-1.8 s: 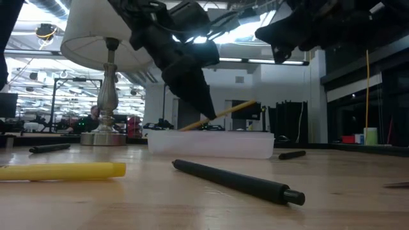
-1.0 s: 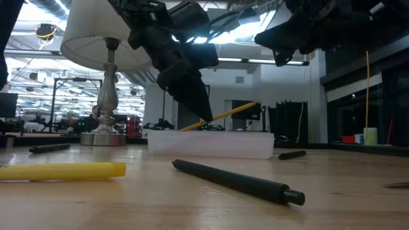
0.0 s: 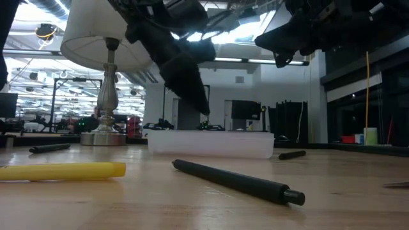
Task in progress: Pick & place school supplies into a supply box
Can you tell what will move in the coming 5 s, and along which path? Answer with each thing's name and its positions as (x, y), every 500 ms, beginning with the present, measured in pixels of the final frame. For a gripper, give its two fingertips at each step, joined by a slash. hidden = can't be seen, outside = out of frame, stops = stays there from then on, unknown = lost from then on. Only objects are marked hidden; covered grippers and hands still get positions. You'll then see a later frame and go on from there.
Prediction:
robot's left gripper: (207, 111)/(207, 111) (189, 75)/(189, 74) (160, 68)/(160, 68) (154, 57)/(154, 57) stops
robot's right gripper: (257, 41)/(256, 42) (257, 42)/(256, 43) (258, 43)/(256, 45) (258, 43)/(256, 44) (257, 42)/(256, 44) (257, 42)/(256, 44) (260, 51)/(259, 53) (295, 41)/(293, 43) (312, 54)/(310, 55) (317, 81)/(313, 81) (304, 114)/(301, 114)

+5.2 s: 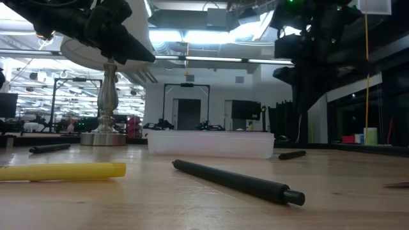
black pen: (292, 155) (292, 155) (293, 155) (294, 155) (296, 148) (292, 117) (289, 86) (284, 59) (274, 46) (267, 36) (243, 50)
robot's right gripper: (300, 114)/(296, 114) (301, 139)/(289, 136) (303, 161)/(290, 158) (304, 161)/(298, 160) (313, 160)/(309, 159) (339, 148)/(336, 149) (303, 88)/(301, 89) (287, 62)/(284, 63) (277, 49)/(275, 51) (271, 39)/(269, 40) (246, 52)/(245, 54)

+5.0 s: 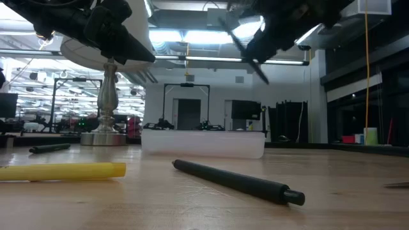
black pen: (243, 50) (221, 76) (212, 109) (211, 116) (211, 124) (211, 130) hidden hidden hidden hidden hidden
robot's left gripper: (154, 58)/(154, 58) (154, 58)/(154, 58) (154, 58)/(154, 58) (154, 58)/(154, 58) (154, 58)/(154, 58) (154, 58)/(154, 58) (154, 58)/(154, 58) (154, 58)/(154, 58) (139, 73)/(139, 73) (84, 99)/(84, 99) (66, 103)/(66, 103)
robot's right gripper: (246, 52)/(245, 54) (221, 75)/(220, 76) (215, 109)/(215, 110) (215, 121)/(215, 122) (217, 129)/(218, 130) (213, 132)/(215, 133) (214, 133)/(216, 134) (214, 96)/(214, 97) (223, 84)/(224, 84) (230, 95)/(231, 96) (229, 94)/(229, 94)

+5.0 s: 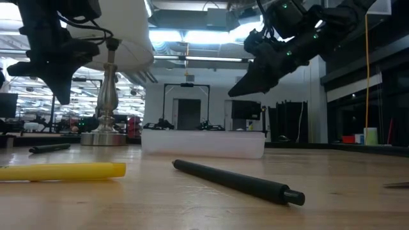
black pen: (50, 148) (50, 148) (50, 148) (49, 148) (48, 148) (56, 146) (95, 124) (135, 94) (161, 84) (185, 91) (198, 113)
robot's left gripper: (66, 103)/(66, 103) (55, 110)/(61, 109) (58, 128)/(69, 126) (48, 143)/(61, 143) (48, 151)/(58, 152) (59, 150)/(61, 150) (95, 126)/(96, 126) (147, 87)/(147, 86) (165, 78)/(165, 77) (189, 89)/(188, 88) (197, 114)/(196, 114)
robot's right gripper: (229, 94)/(229, 94) (227, 90)/(227, 91) (227, 91)/(227, 91) (227, 91)/(227, 91) (228, 91)/(228, 92) (228, 91)/(228, 92) (227, 91)/(227, 91) (226, 89)/(227, 89) (223, 81)/(223, 81) (230, 52)/(230, 53) (233, 50)/(233, 51)

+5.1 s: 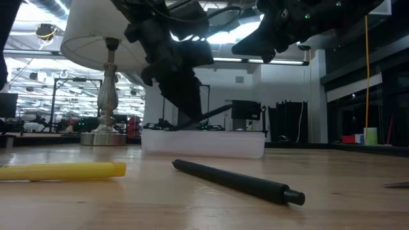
robot's left gripper: (198, 118)/(198, 118) (201, 120)/(199, 120) (200, 96)/(198, 95) (179, 70)/(179, 69) (154, 49)/(154, 49) stops
robot's right gripper: (233, 50)/(233, 51) (234, 51)/(233, 53) (234, 52)/(234, 53) (242, 57)/(241, 59) (261, 72)/(259, 73) (335, 73)/(335, 74) outside outside outside outside outside

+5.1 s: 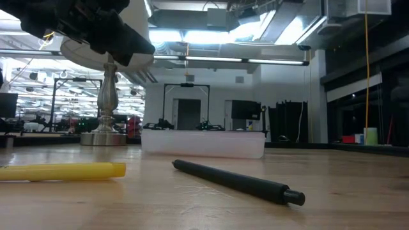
yellow-handled scissors: hidden (405, 188) hidden hidden (373, 75) (311, 67) (257, 60) (238, 57) (229, 81) (224, 112) (222, 119)
robot's left gripper: (153, 50)/(153, 50) (153, 50)/(153, 50) (153, 50)/(153, 50) (153, 50)/(153, 50) (153, 50)/(153, 50) (153, 50)/(153, 50) (153, 46)/(153, 46) (136, 39)/(136, 39) stops
robot's right gripper: outside outside outside outside outside (326, 75)/(319, 81) (267, 70)/(266, 74) (242, 61)/(242, 65) (233, 87)/(234, 89) (233, 114)/(235, 115) (227, 121)/(231, 123)

